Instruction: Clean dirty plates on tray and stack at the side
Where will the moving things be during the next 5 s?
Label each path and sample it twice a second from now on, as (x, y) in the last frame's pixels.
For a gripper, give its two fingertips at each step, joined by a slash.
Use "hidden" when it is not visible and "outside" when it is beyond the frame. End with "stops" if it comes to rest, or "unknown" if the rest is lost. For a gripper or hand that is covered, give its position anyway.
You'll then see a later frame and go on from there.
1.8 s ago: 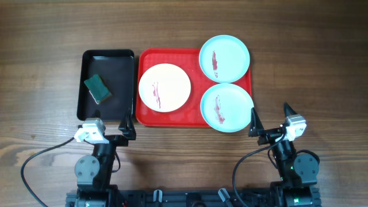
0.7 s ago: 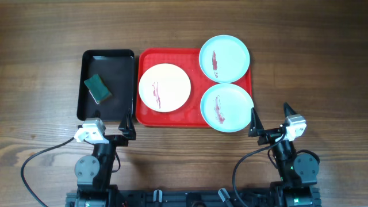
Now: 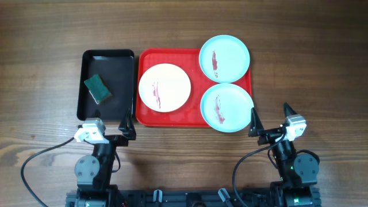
robot's left gripper: (99, 110)/(127, 109) (99, 110)/(127, 109) (110, 107)/(137, 112) (105, 110)/(134, 114) (97, 105)/(127, 102) (96, 93)/(126, 85) (105, 103)/(133, 93) (90, 95)/(118, 78) (96, 101)/(122, 85) stops
robot's right gripper: (253, 108)/(283, 103) (255, 106)/(283, 103) (250, 109)/(277, 101) (245, 110)/(271, 99) (243, 90)/(271, 80) (242, 72)/(271, 62) (229, 81)/(253, 77) (198, 63)/(222, 61) (193, 65)/(215, 64) (175, 74)/(196, 73) (171, 83)/(191, 83)

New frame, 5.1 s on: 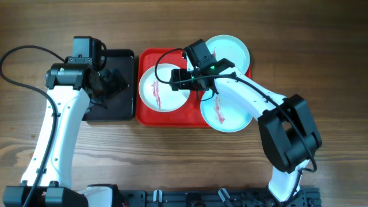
green sponge: hidden hidden hidden (98, 89) (98, 89) (98, 89) (98, 89) (98, 89) (101, 90) (105, 87) (110, 83)
robot's left gripper: (93, 101)/(120, 85) (94, 100)/(120, 84) (94, 98)/(120, 82) (95, 96)/(121, 79) (98, 96)/(122, 81) (89, 96)/(104, 83) (90, 92)/(105, 78) (92, 90)/(105, 79) (96, 93)/(105, 85) (103, 86)/(103, 86) (109, 76)/(109, 76)
robot's right gripper: (170, 82)/(191, 82) (176, 79)/(192, 78) (185, 83)/(196, 83) (189, 83)/(191, 83) stops

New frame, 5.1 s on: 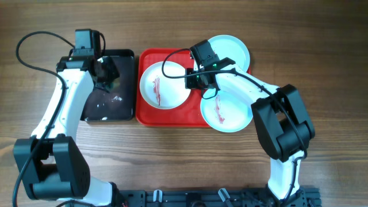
white plate: (166, 85) (167, 85) (167, 85) (167, 86) (167, 86) (165, 86) (165, 88) (166, 90) (164, 91) (162, 92) (160, 96)
green sponge: (111, 82) (117, 81) (133, 83) (152, 85) (173, 94) hidden (152, 90) (155, 90) (154, 90) (150, 91) (145, 97)
robot's left gripper: (109, 76)/(109, 76) (117, 76)/(117, 76) (139, 72)/(139, 72) (157, 84)/(157, 84) (175, 94)/(175, 94) (151, 77)/(151, 77) (152, 89)/(152, 89) (154, 87)/(154, 87) (175, 91)/(175, 91) (176, 84)/(176, 84) (144, 97)/(144, 97)
robot's right gripper: (190, 82)/(190, 82) (191, 82)/(191, 82) (191, 83)/(191, 83) (191, 83)/(191, 83) (191, 83)/(191, 83) (189, 83)/(190, 83) (190, 82)/(190, 82) (189, 86)/(189, 86) (187, 88)/(187, 88) (186, 88)/(186, 88) (184, 89)/(184, 89)

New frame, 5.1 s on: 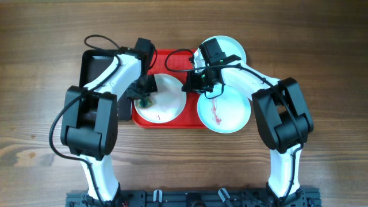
white plate: (160, 98) (161, 94) (162, 91) (163, 93) (166, 94) (165, 89) (165, 86) (165, 86) (165, 86) (164, 89) (163, 91)
green sponge: (144, 100) (155, 94) (167, 88) (150, 101) (159, 107) (169, 99) (166, 88) (172, 85) (171, 85) (158, 92) (161, 97)
robot's left gripper: (145, 99)/(145, 99) (174, 105)/(174, 105) (169, 84)/(169, 84) (145, 100)/(145, 100) (162, 112)/(162, 112) (179, 98)/(179, 98) (165, 84)/(165, 84) (172, 80)/(172, 80) (179, 83)/(179, 83) (147, 87)/(147, 87) (168, 98)/(168, 98)
robot's right gripper: (184, 89)/(184, 89) (184, 89)/(184, 89) (186, 87)/(186, 87) (185, 88)/(185, 88) (188, 85)/(189, 85) stops

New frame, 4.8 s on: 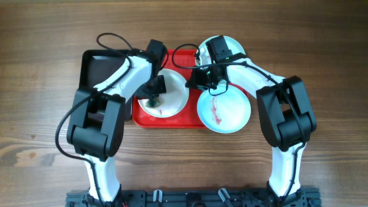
white plate: (163, 93) (164, 86) (163, 85) (163, 85) (162, 85) (162, 85) (179, 76) (209, 75) (197, 67) (192, 61) (187, 55)
green sponge: (152, 99) (177, 92) (161, 86) (156, 86) (151, 86) (145, 86) (144, 86) (144, 86) (144, 86) hidden hidden
robot's left gripper: (154, 98)/(154, 98) (179, 92)/(179, 92) (155, 83)/(155, 83) (149, 79)/(149, 79) (137, 81)/(137, 81) (143, 81)/(143, 81) (142, 81)/(142, 81) (142, 81)/(142, 81) stops
robot's right gripper: (187, 85)/(187, 85) (188, 85)/(188, 85) (187, 85)/(188, 85) (187, 86)/(188, 86) (183, 85)/(188, 86) (184, 88)/(185, 88) (206, 77)/(206, 77) (233, 74)/(234, 74) (221, 69)/(221, 69) (209, 65)/(210, 65) (207, 64)/(207, 64)

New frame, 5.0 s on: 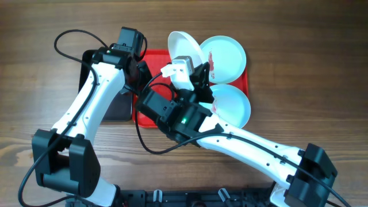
white plate: (187, 55) (178, 76) (165, 96) (163, 100) (163, 100) (163, 98) (164, 90) (174, 78) stops
green sponge: hidden (144, 88) (144, 88) (144, 88) (144, 88) (144, 88) (144, 87) (147, 83) (168, 83) hidden hidden
robot's left gripper: (141, 84)/(141, 84) (141, 84)/(141, 84) (141, 84)/(141, 84) (141, 84)/(141, 84) (141, 84)/(141, 84) (141, 84)/(141, 84) (141, 84)/(141, 84) (145, 78)/(145, 77) (166, 79)/(167, 79) (161, 76)/(161, 76) (158, 67)/(158, 67)
robot's right gripper: (207, 64)/(207, 64) (201, 73)/(201, 73) (184, 96)/(190, 96) (180, 78)/(191, 75) (177, 84)/(184, 82) (180, 87)/(186, 86) (188, 89)/(188, 89) (198, 83)/(198, 83) stops

